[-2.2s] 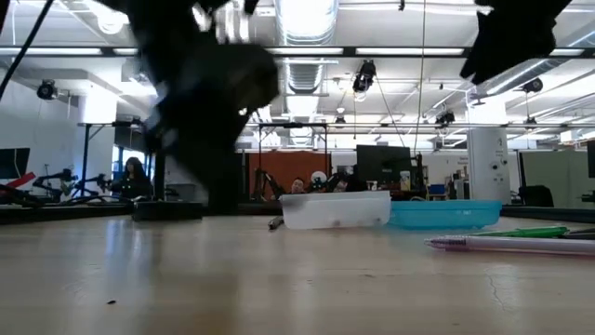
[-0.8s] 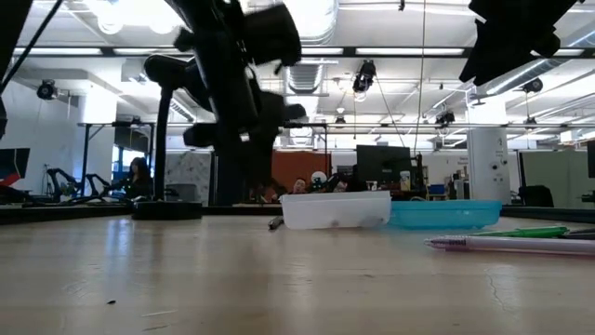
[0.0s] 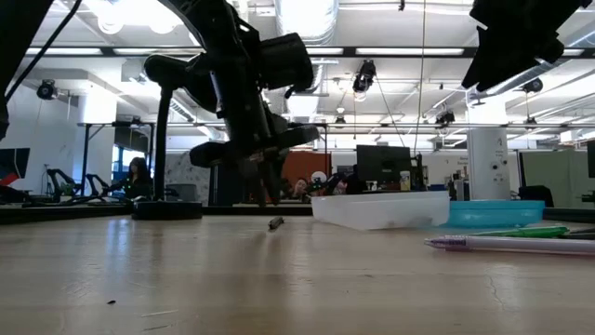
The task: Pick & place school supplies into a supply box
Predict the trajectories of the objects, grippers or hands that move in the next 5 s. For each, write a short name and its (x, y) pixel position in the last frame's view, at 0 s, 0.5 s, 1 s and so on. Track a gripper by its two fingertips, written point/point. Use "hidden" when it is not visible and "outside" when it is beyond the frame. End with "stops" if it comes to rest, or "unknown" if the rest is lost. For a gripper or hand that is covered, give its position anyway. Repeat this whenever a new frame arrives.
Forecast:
green marker: (514, 234) (514, 234) (514, 234) (514, 234) (514, 234) (514, 234) (512, 234) (510, 234) (499, 234) (487, 234) (474, 234)
robot's left gripper: (264, 203)/(274, 202) (269, 222)/(280, 221) (255, 231)/(256, 231) (336, 135)/(337, 134) (373, 175)/(382, 169) (364, 101)/(376, 92) (364, 77)/(378, 65) (361, 80)/(376, 68) (316, 81)/(331, 73) (289, 53)/(302, 45) (286, 52)/(300, 44)
robot's right gripper: (464, 86)/(477, 89) (470, 99)/(484, 102) (472, 100)/(485, 102) (483, 102)/(503, 105) (519, 111)/(522, 112) outside/(582, 124) outside/(590, 209) outside (561, 206)/(560, 206) (397, 135)/(398, 136) (380, 167)/(393, 177)

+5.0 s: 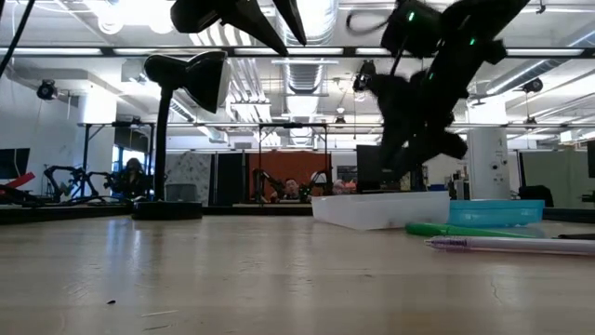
pink pen: (517, 245) (517, 245) (517, 245) (517, 245) (517, 245) (517, 245) (517, 245) (517, 245) (525, 237) (526, 194) (398, 159)
green marker: (474, 234) (474, 234) (474, 234) (473, 235) (467, 235) (461, 235) (456, 235) (456, 235) (457, 235) (462, 234) (462, 234)
robot's left gripper: (286, 52)/(300, 44) (289, 50)/(303, 41) (280, 58)/(295, 48) (231, 103)/(245, 96) (190, 103)/(201, 95) (195, 99)/(205, 91) (195, 100)/(205, 92) (196, 100)/(205, 92) (194, 102)/(203, 95) (194, 102)/(203, 95) (200, 97)/(209, 90)
robot's right gripper: (380, 167)/(393, 177) (509, 69)/(490, 94) outside outside (591, 204)/(590, 204) (386, 159)/(389, 161) (408, 134)/(415, 151) (590, 187)/(556, 198) (569, 283)/(552, 274) (531, 145)/(530, 146) (376, 168)/(383, 172)

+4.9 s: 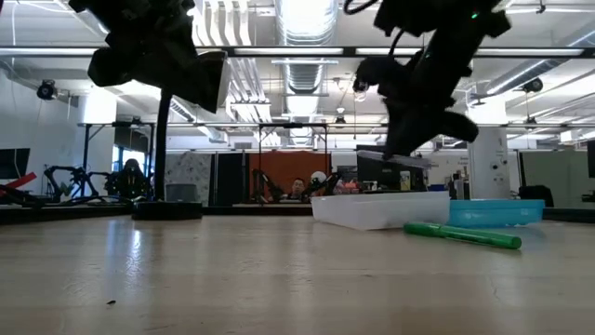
green marker: (462, 234) (462, 234) (463, 234) (460, 197) (411, 163) hidden hidden hidden hidden hidden hidden
robot's left gripper: (200, 97)/(209, 90) (200, 97)/(209, 90) (199, 100)/(208, 92) (197, 103)/(206, 95) (200, 100)/(209, 92) (201, 99)/(209, 91) (220, 30)/(224, 15) outside outside (265, 130)/(272, 120) (296, 168)/(296, 168)
robot's right gripper: (388, 161)/(391, 163) (398, 150)/(416, 163) (438, 219)/(464, 225) (464, 243)/(466, 243) (397, 129)/(398, 129) (358, 162)/(374, 169) outside/(388, 1) outside/(423, 2) outside (506, 102)/(518, 105) (511, 164)/(512, 165)

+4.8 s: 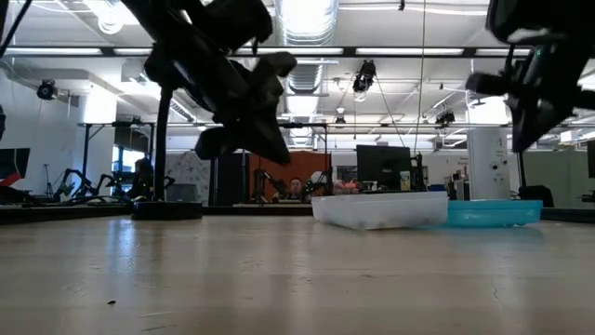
clear supply box with blue lid: (425, 211) (425, 211) (413, 210) (408, 210) (407, 210) (400, 202) (389, 183) (373, 180) (364, 201) stops
robot's left gripper: (285, 160)/(286, 159) (298, 178)/(298, 178) (295, 187)/(295, 187) (295, 202)/(295, 201) (299, 199)/(299, 199) (297, 201)/(297, 201) (298, 200)/(298, 200) (305, 193)/(305, 193) (291, 179)/(291, 179) (291, 199)/(291, 199) (282, 210)/(282, 210)
robot's right gripper: (516, 150)/(516, 150) (501, 192)/(501, 192) (485, 223)/(486, 223) (467, 205)/(467, 205) (494, 217)/(495, 217) (458, 205)/(458, 205) (420, 164)/(421, 164) (383, 155)/(384, 155) (345, 168)/(345, 168) (338, 187)/(338, 187) (341, 182)/(341, 182)

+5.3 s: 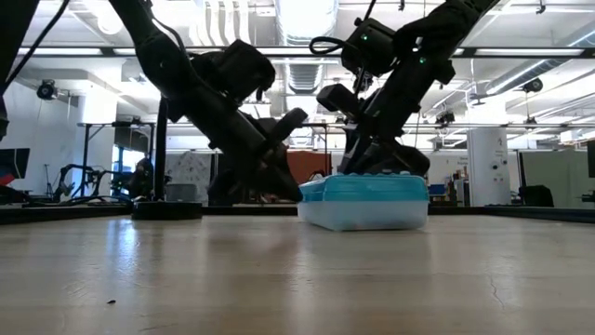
clear supply box with blue lid: (363, 202) (373, 202) stops
robot's left gripper: (299, 196)/(299, 196) (311, 205)/(311, 205) (305, 222)/(305, 222) (286, 154)/(286, 154) (223, 41)/(223, 41) (161, 19)/(161, 19) (156, 47)/(156, 47) (155, 52)/(155, 52) (144, 28)/(144, 28) (135, 2)/(135, 2) (150, 92)/(150, 92)
robot's right gripper: (342, 185)/(342, 185) (345, 187)/(345, 187) (347, 180)/(347, 180) (346, 112)/(346, 112) (405, 19)/(405, 19) (445, 11)/(445, 11) (450, 37)/(450, 37) (459, 80)/(459, 81) (462, 84)/(462, 84) (462, 78)/(462, 78) (462, 83)/(462, 83)

